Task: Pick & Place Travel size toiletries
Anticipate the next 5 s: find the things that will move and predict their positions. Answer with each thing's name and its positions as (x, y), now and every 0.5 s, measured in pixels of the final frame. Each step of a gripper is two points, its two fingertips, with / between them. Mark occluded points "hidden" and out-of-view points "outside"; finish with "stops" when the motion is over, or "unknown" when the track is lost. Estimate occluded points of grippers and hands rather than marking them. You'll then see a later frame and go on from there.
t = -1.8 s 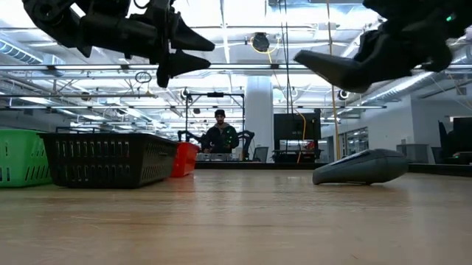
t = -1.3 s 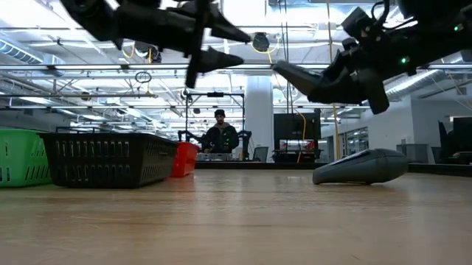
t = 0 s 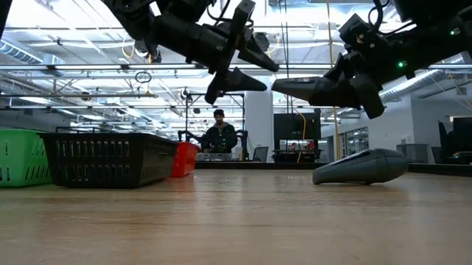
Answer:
gray toiletry bottle: (311, 91) (309, 83) (307, 76) (306, 74) (306, 74) (306, 74) (301, 54) (197, 70) (127, 91) (125, 119) (139, 131)
robot's left gripper: (269, 87)/(279, 70) (265, 90)/(276, 75) (271, 77)/(281, 60) (287, 81)/(296, 61) (294, 75)/(303, 55) (297, 72)/(303, 56) (294, 55)/(297, 44) (221, 63)/(225, 54) (123, 78)/(123, 71) (126, 114)/(127, 105) (128, 118)/(129, 100)
robot's right gripper: (312, 108)/(313, 96) (309, 99)/(310, 88) (306, 94)/(308, 84) (306, 92)/(308, 82) (306, 92)/(307, 82) (306, 92)/(307, 82) (308, 94)/(310, 84) (323, 67)/(330, 59) (332, 60)/(337, 55) stops

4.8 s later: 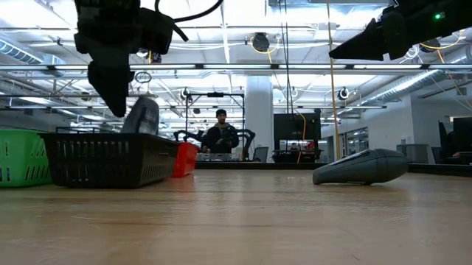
gray toiletry bottle: (363, 167) (363, 167) (363, 167) (363, 167) (360, 167) (349, 150) (336, 128) (321, 100) (305, 68) (303, 61) (304, 60)
robot's left gripper: (125, 118)/(126, 101) (140, 104)/(142, 83) (217, 31)/(220, 9) (228, 36)/(233, 17) (228, 51)/(235, 33) (236, 61)/(244, 45) (239, 57)/(248, 40) (239, 57)/(248, 41) (236, 59)/(251, 37) (241, 54)/(255, 27) (270, 68)/(284, 38)
robot's right gripper: (332, 61)/(338, 56) (332, 61)/(338, 56) (341, 79)/(329, 87) (373, 166)/(356, 162) (384, 187)/(366, 182) (375, 172)/(357, 167) (351, 143)/(339, 138) (338, 135)/(331, 126) (309, 90)/(310, 78) (307, 81)/(308, 70) (307, 80)/(308, 70)

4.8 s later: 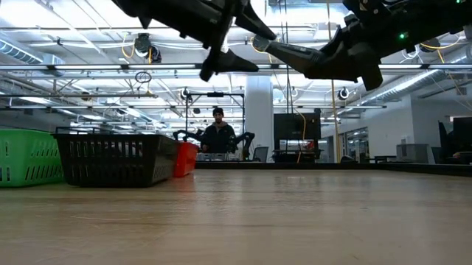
gray toiletry bottle: (304, 60) (304, 60) (304, 60) (303, 61) (300, 61) (259, 58) (207, 71) (155, 88) (125, 104) (126, 119) (127, 129)
black plastic basket: (117, 160) (117, 160) (117, 160) (117, 160) (117, 160) (117, 160) (117, 160) (117, 160) (115, 160) (109, 160) (105, 160)
robot's left gripper: (259, 67)/(274, 39) (283, 71)/(296, 39) (288, 68)/(300, 35) (290, 62)/(297, 43) (289, 59)/(293, 50) (257, 56)/(261, 49) (225, 48)/(227, 43) (147, 79)/(147, 72) (140, 78)/(139, 71) (136, 111)/(134, 104) (140, 124)/(141, 109)
robot's right gripper: (307, 80)/(308, 70) (307, 80)/(308, 70) (307, 80)/(308, 70) (307, 80)/(308, 70) (307, 83)/(309, 73) (316, 64)/(320, 57) (368, 25)/(345, 42) outside/(388, 17) outside/(385, 24) stops

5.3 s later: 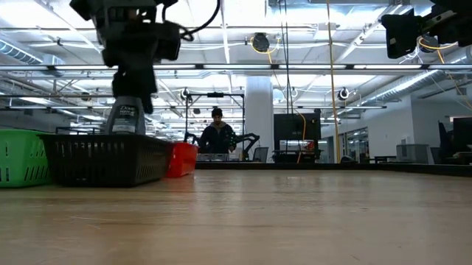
robot's left gripper: (151, 116)/(154, 98) (178, 68)/(178, 45) outside (109, 20)/(84, 0) (104, 62)/(82, 47) (112, 69)/(96, 55) stops
robot's right gripper: (426, 0)/(385, 26) (426, 0)/(385, 26) (418, 6)/(385, 29) (421, 20)/(390, 43) (415, 25)/(385, 49) (414, 44)/(383, 62) (405, 47)/(379, 62) stops

